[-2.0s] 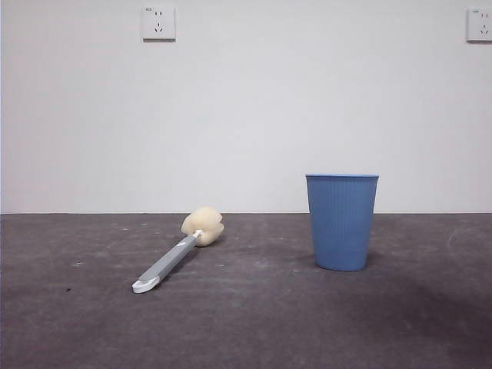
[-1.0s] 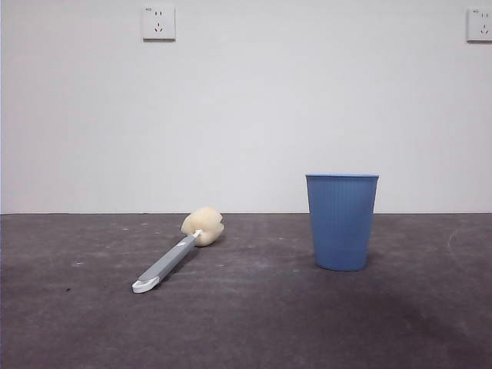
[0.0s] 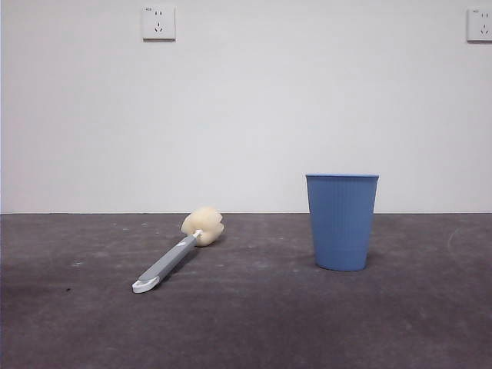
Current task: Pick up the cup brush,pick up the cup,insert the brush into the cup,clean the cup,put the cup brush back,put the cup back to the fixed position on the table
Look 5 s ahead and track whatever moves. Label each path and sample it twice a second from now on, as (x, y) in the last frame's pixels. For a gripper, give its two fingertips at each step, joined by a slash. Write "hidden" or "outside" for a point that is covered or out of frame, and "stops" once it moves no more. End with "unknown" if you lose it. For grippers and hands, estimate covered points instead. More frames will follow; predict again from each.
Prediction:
cup brush with sponge head and grey handle: (178, 251) (178, 251) (178, 251) (178, 251) (178, 251) (178, 251) (179, 236) (159, 152) (116, 73) (93, 63) (90, 65)
left gripper: outside outside (0, 50)/(37, 28) (58, 134)/(117, 117) (108, 225)/(178, 224) (118, 265)/(185, 273) (130, 256)/(165, 263) (111, 166)/(125, 172) (42, 83)/(57, 86) (3, 71)/(17, 72) (0, 72)/(12, 74)
right gripper: outside outside outside outside outside outside outside (414, 77)/(480, 135) (370, 151)/(440, 182) (322, 205)/(390, 215) (303, 210)/(365, 217)

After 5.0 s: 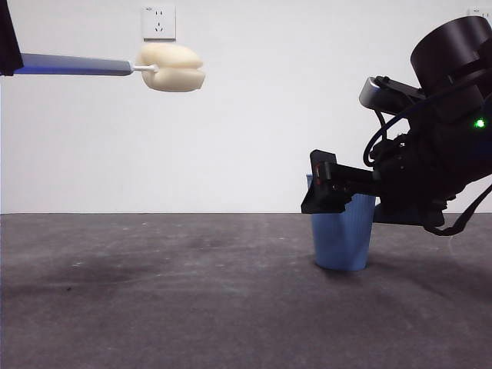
cup brush with sponge head and grey handle: (90, 65) (89, 66) (97, 80) (119, 136) (128, 177) (186, 213) (166, 223) (151, 188) (218, 212) (152, 193) (84, 113)
blue ribbed plastic cup: (341, 221) (340, 217) (370, 178) (421, 199) (390, 213) (354, 212) (347, 219) (350, 219) (355, 218) (353, 217) (349, 167)
left gripper: (0, 72)/(12, 74) (0, 73)/(10, 75) (0, 82)/(1, 84) (0, 130)/(0, 134) (0, 159)/(0, 165) (58, 215)/(64, 222) (21, 227)/(28, 234) (1, 179)/(4, 185) (102, 212)/(107, 218) (8, 185)/(14, 190) (4, 93)/(6, 98)
right gripper: (303, 210)/(364, 218) (310, 210)/(361, 216) (342, 178)/(401, 174) (417, 227)/(439, 209) (388, 252)/(396, 227) (357, 259)/(361, 230) (354, 269)/(354, 239) (356, 267)/(356, 237) (359, 266)/(360, 236) (354, 265)/(358, 236) (329, 198)/(364, 182)

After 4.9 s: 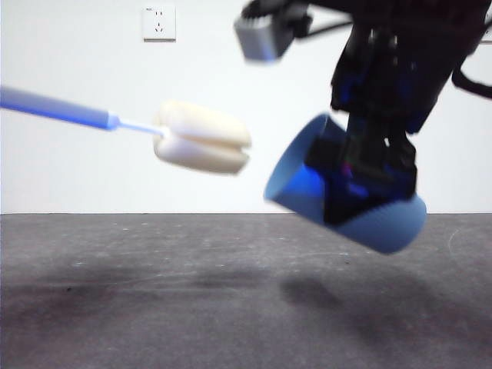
cup brush with sponge head and grey handle: (81, 115) (116, 122) (165, 218) (158, 229) (152, 242) (149, 249) stops
blue ribbed plastic cup: (346, 186) (373, 46) (397, 7) (399, 14) (396, 19) (379, 29) (360, 77) (334, 176) (334, 215) (340, 221) (340, 221)
left gripper: (0, 91)/(0, 96) (44, 129)/(58, 135) (128, 236)/(147, 244) (125, 249)/(145, 256) (118, 263)/(139, 270) (100, 276)/(149, 280) (94, 252)/(161, 248) (89, 138)/(154, 116) (66, 115)/(130, 90) (54, 121)/(118, 97) (53, 122)/(115, 99)
right gripper: (330, 223)/(357, 206) (332, 45)/(411, 36) (358, 0)/(442, 0) (358, 0)/(444, 0) (354, 0)/(440, 1) (336, 4)/(421, 14) (323, 71)/(395, 79) (306, 172)/(358, 178) (307, 211)/(357, 210) (303, 225)/(364, 225) (342, 150)/(410, 157)

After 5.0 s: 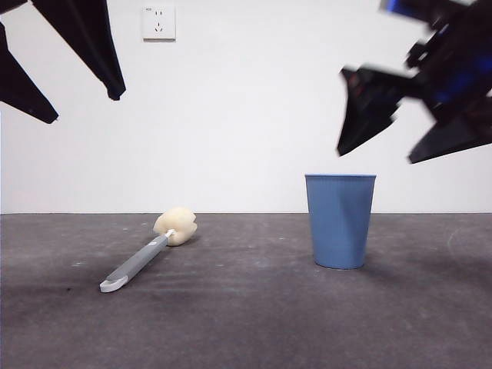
left gripper: (53, 121)/(116, 98) (64, 123)/(88, 114) (69, 122)/(80, 119) (22, 2)/(32, 2) outside outside outside outside outside outside outside
right gripper: (340, 153)/(410, 160) (391, 82)/(420, 94) (414, 58)/(424, 67) (414, 58)/(424, 67) (414, 58)/(424, 67) (414, 58)/(424, 67) (414, 58)/(424, 67) outside outside outside outside

